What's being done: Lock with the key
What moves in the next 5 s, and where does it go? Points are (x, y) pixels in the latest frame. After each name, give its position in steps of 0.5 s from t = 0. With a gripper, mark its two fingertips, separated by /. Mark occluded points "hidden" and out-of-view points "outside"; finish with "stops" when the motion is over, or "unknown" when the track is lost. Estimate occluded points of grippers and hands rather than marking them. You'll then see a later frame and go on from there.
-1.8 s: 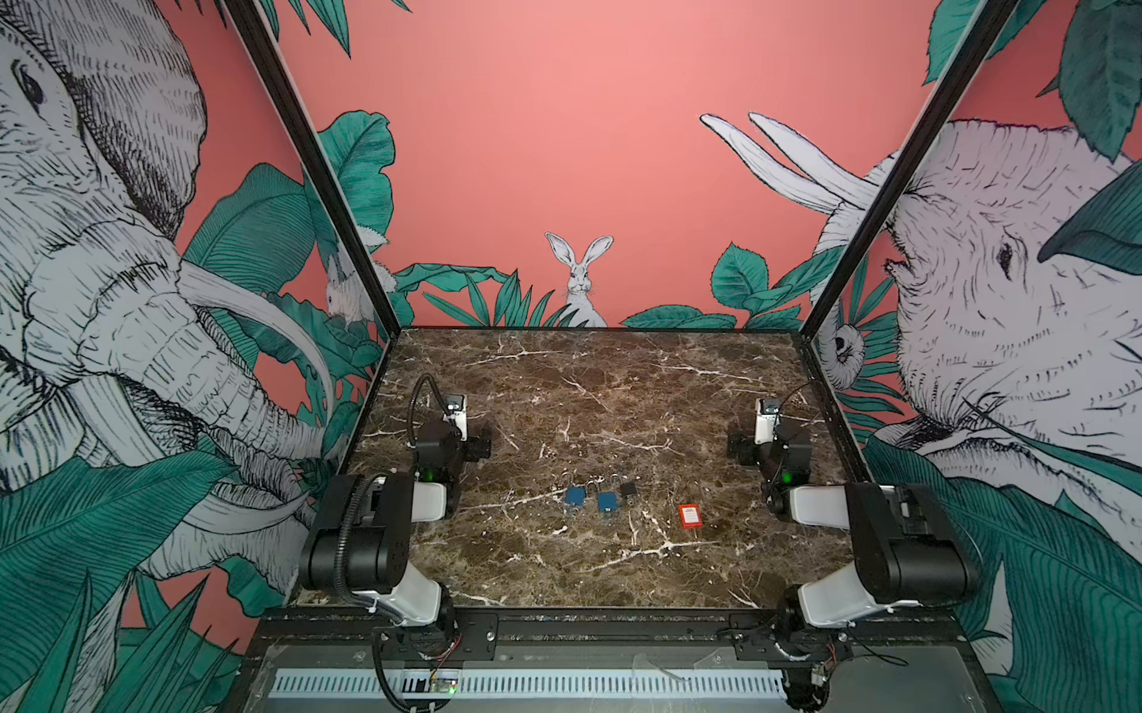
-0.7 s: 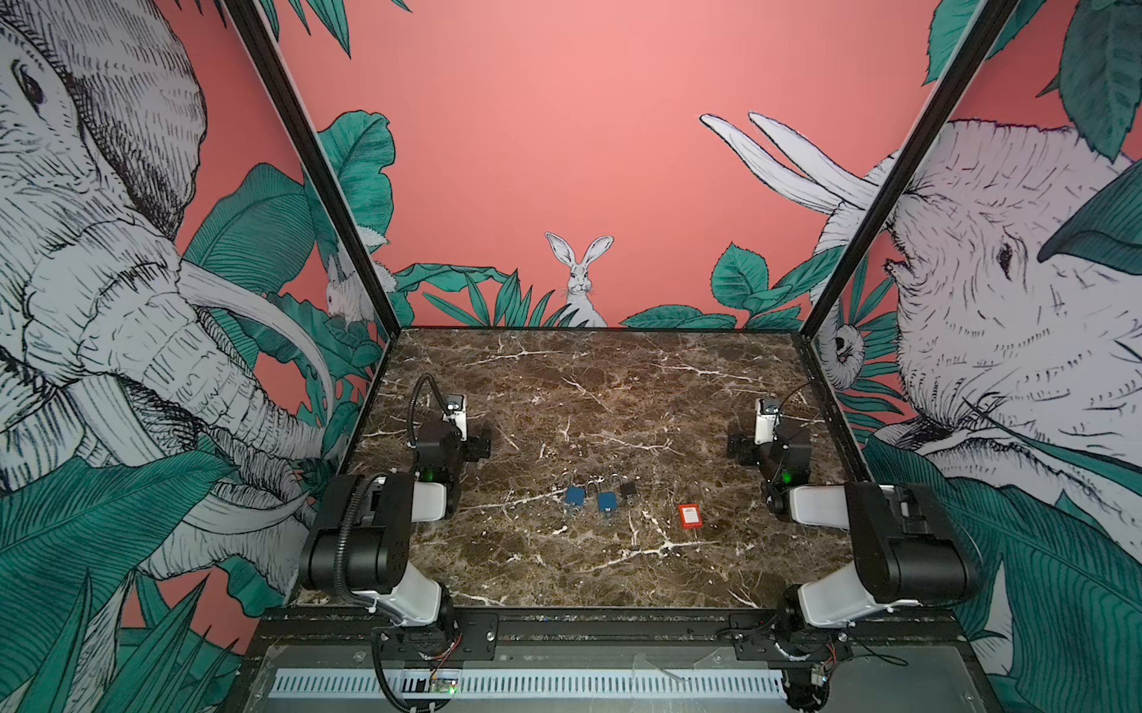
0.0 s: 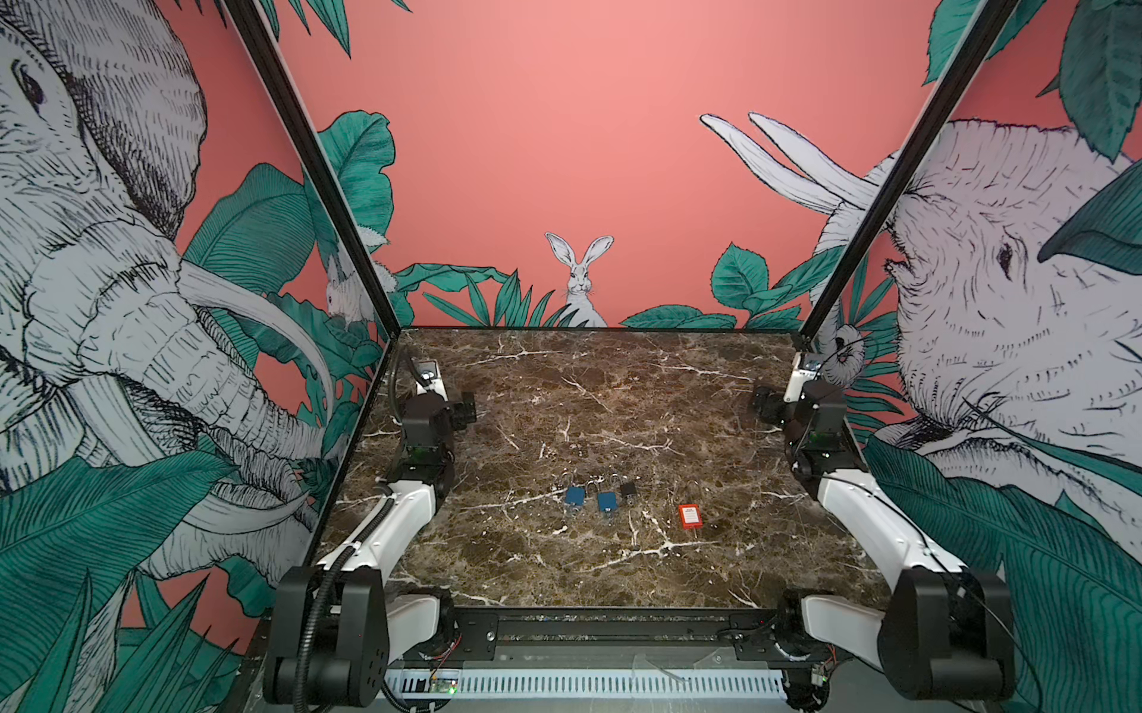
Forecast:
robot's left gripper: (412, 392)/(459, 386) (482, 416)/(521, 411) (522, 435)/(555, 434) (527, 438)/(558, 436) (528, 439)/(559, 438) (530, 442)/(560, 441) (534, 446)/(563, 445) (544, 447)/(570, 448) (576, 452)/(598, 454) (593, 456)/(611, 460) (604, 463)/(617, 465)
robot's right gripper: (758, 381)/(803, 389) (728, 446)/(764, 459) (702, 492)/(725, 507) (692, 495)/(719, 505) (678, 501)/(709, 500) (677, 512)/(707, 511) (677, 515)/(696, 515) (676, 509)/(692, 506) (641, 477)/(654, 466) (622, 476)/(632, 462) (609, 476)/(619, 462)

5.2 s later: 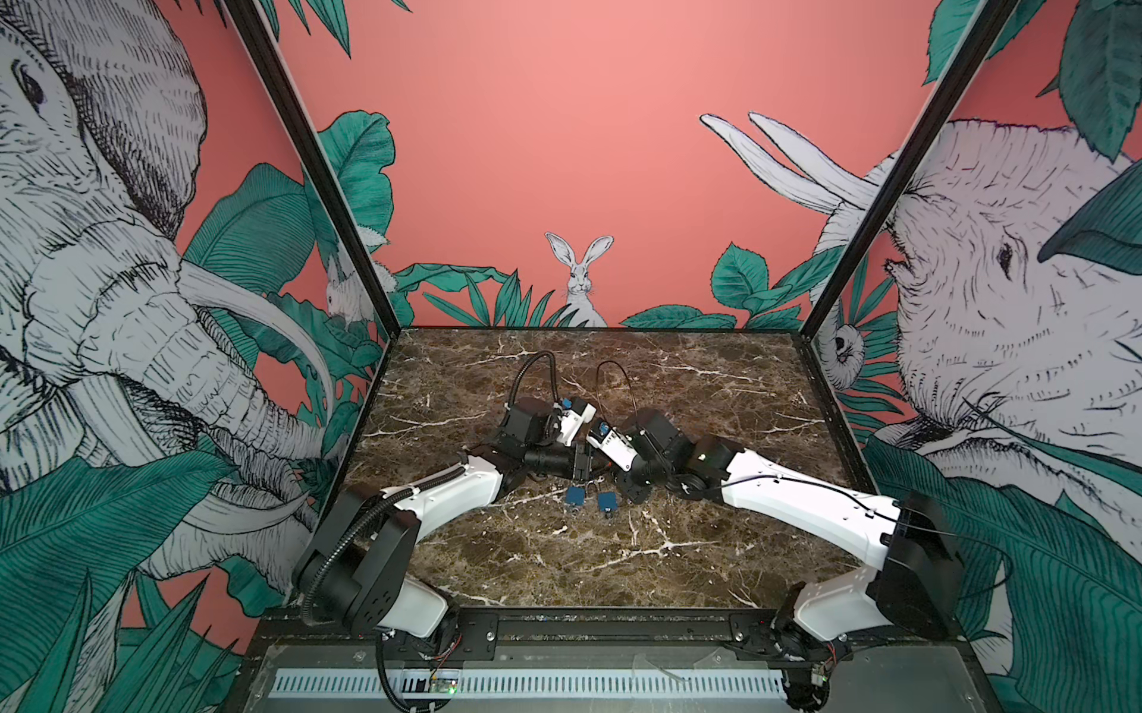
red padlock: hidden hidden hidden (625, 438) (625, 433) (630, 431) (639, 435) (648, 438) (644, 443) stops
robot's left gripper: (607, 464)/(617, 465) (613, 463)/(619, 464) (617, 458)/(621, 459) (617, 446)/(621, 445) (621, 429)/(624, 429) (623, 423)/(624, 423) (622, 422)/(623, 422) (585, 431)/(608, 441) (579, 432)/(595, 442) (590, 436)/(599, 447) (595, 440)/(604, 450)
robot's right gripper: (608, 477)/(618, 463) (611, 473)/(621, 458) (613, 467)/(624, 453) (630, 441)/(652, 427) (632, 434)/(643, 429) (629, 427)/(634, 425) (629, 426)/(632, 425) (655, 432)/(660, 433) (653, 440)/(656, 440) (646, 445)/(647, 445) (646, 444)/(647, 445)

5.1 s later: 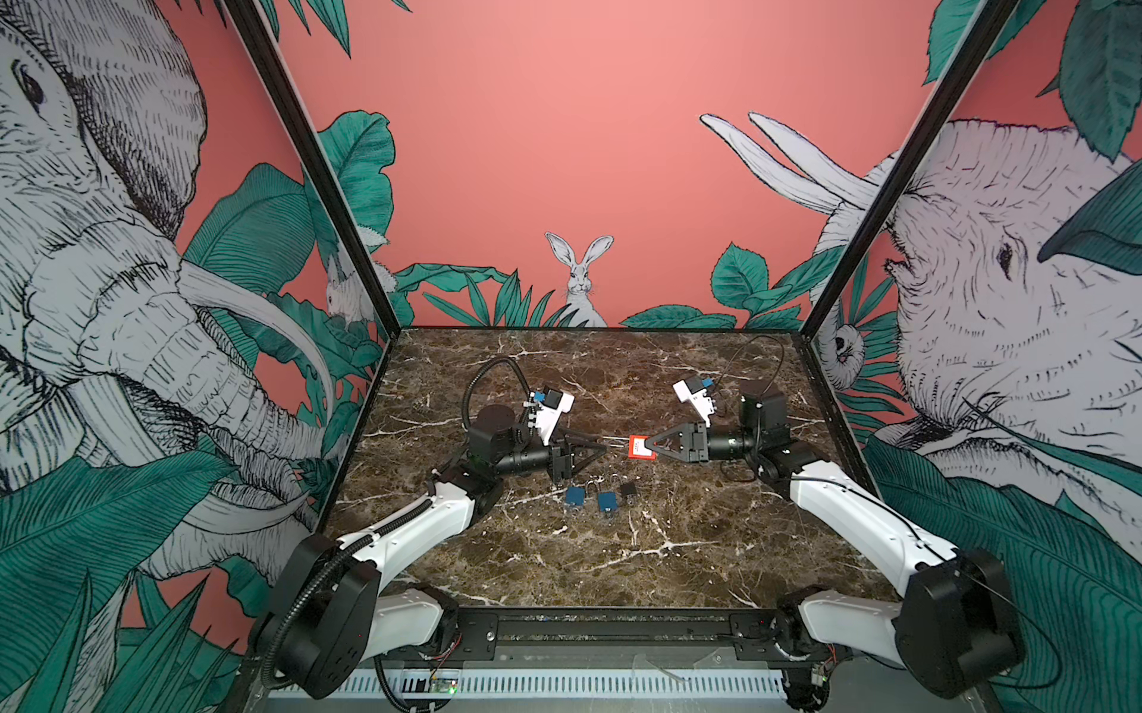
robot's left gripper: (597, 440)/(605, 449) (603, 440)/(608, 445) (606, 438)/(607, 439) (604, 437)/(605, 437) (604, 436)/(604, 436) (601, 432)/(601, 433) (601, 437)/(602, 438) (603, 442)/(604, 442) (590, 422)/(603, 435) (598, 425)/(607, 433) (615, 427)/(620, 432)

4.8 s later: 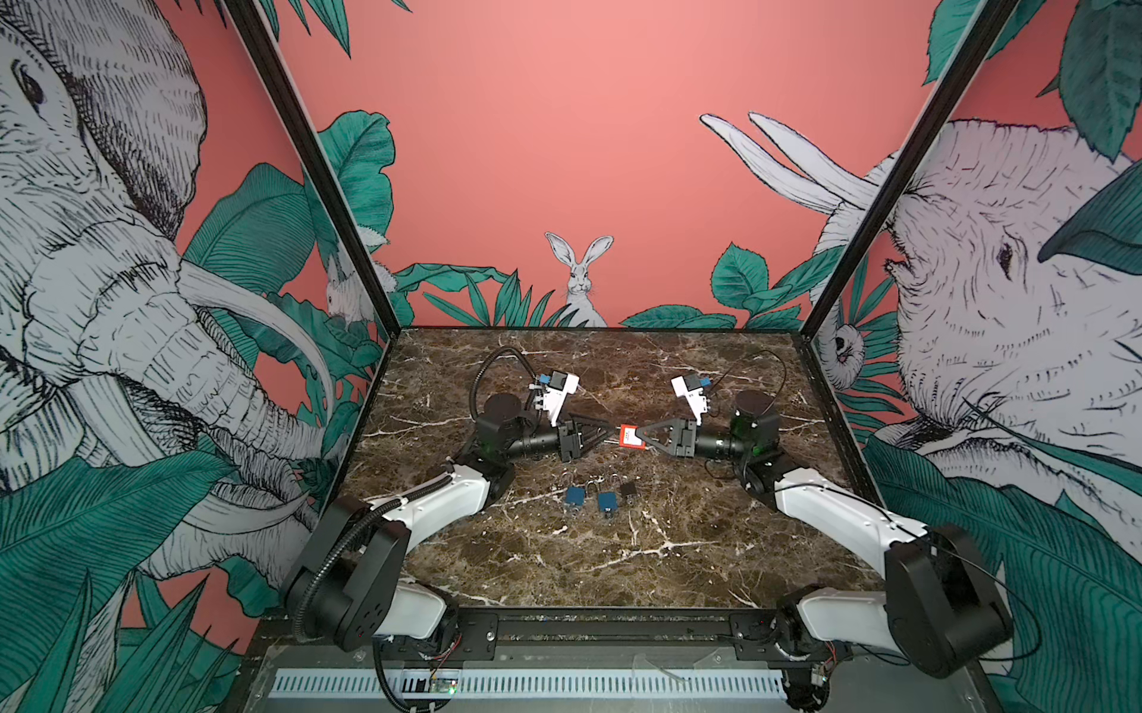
robot's left gripper: (609, 425)/(615, 430) (620, 426)/(623, 429) (627, 431)/(631, 435) (629, 431)/(631, 433) (625, 427)/(626, 428) (625, 422)/(627, 424) stops
robot's right gripper: (636, 433)/(637, 434) (635, 432)/(636, 432) (636, 432)/(637, 430) (636, 431)/(637, 429) (660, 414)/(667, 422) (676, 417)/(675, 430) (664, 414)/(662, 427) (655, 419)/(654, 429) (652, 422)/(651, 429) stops

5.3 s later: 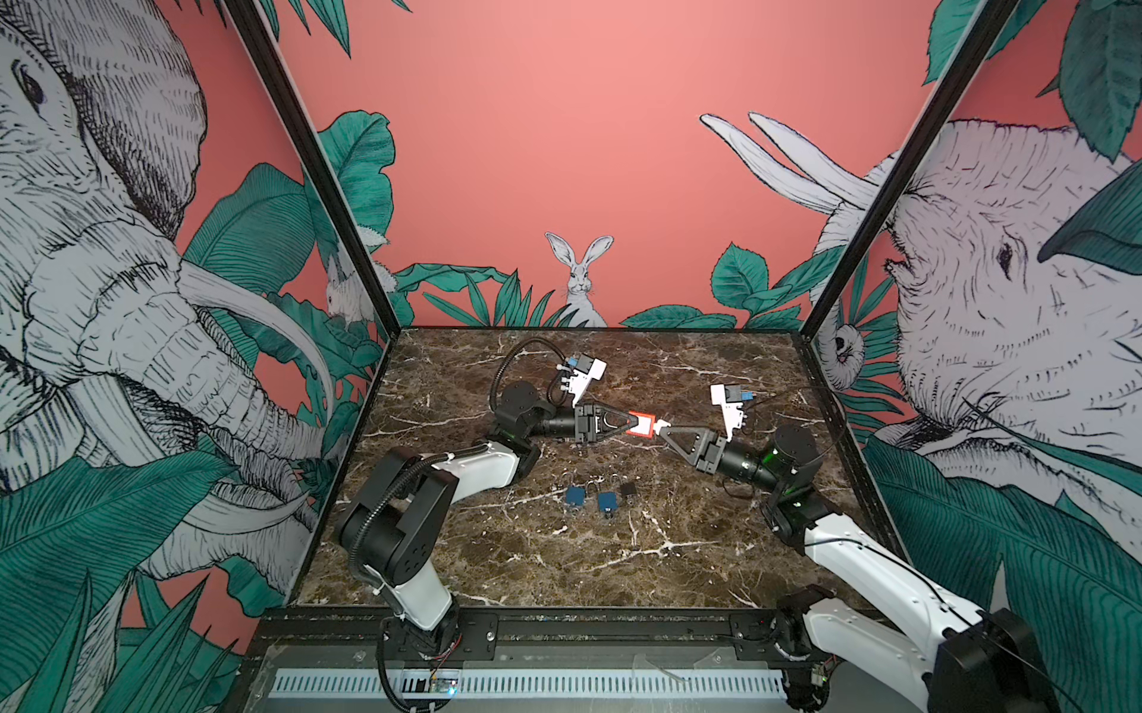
red padlock: (639, 424) (631, 421) (628, 421) (639, 430) (643, 434) (662, 450) (676, 463) (678, 469) stops
robot's left gripper: (635, 418)/(635, 419) (625, 412)/(626, 413) (623, 409)/(627, 411) (635, 424)/(639, 426) (637, 438)/(642, 439) (662, 430)/(666, 434) (682, 452)/(685, 457) (677, 469)/(679, 473) (682, 455)/(686, 463) (685, 447)/(689, 456) (665, 403)/(677, 415)
robot's right gripper: (661, 430)/(661, 430) (686, 426)/(687, 426) (704, 464)/(705, 465) (717, 460)/(718, 461) (710, 468)/(714, 476) (736, 453)/(746, 467) (703, 462)/(717, 469) (715, 460)/(727, 469) (708, 464)/(720, 472) (704, 460)/(716, 469) (694, 444)/(708, 451)

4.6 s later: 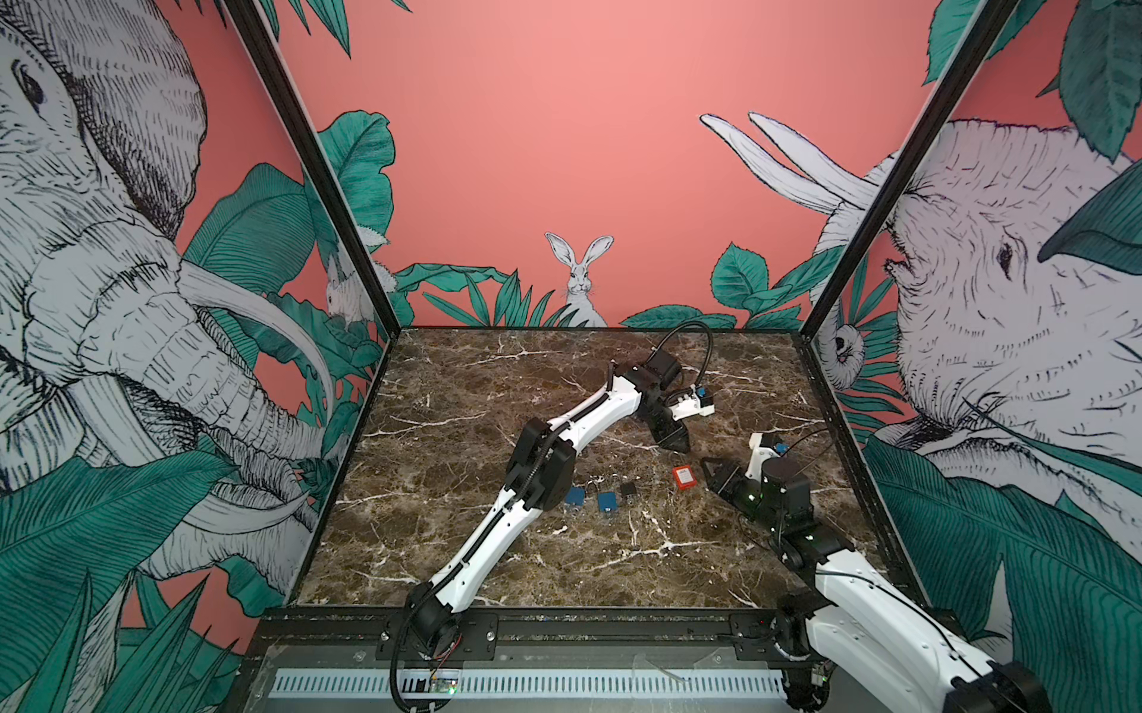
robot's left gripper: (685, 442)/(690, 451) (634, 388)/(649, 400) (563, 425)/(580, 432) (552, 473)/(566, 477) (565, 466)/(581, 471) stops
robot's right gripper: (703, 460)/(715, 469) (685, 440)/(701, 447) (649, 460)/(668, 461) (639, 479)/(658, 479) (625, 485)/(644, 485) (618, 483)/(635, 483) (620, 491)/(637, 490) (621, 491)/(637, 488) (621, 493)/(638, 489) (620, 490)/(635, 487) (634, 489)/(646, 485)

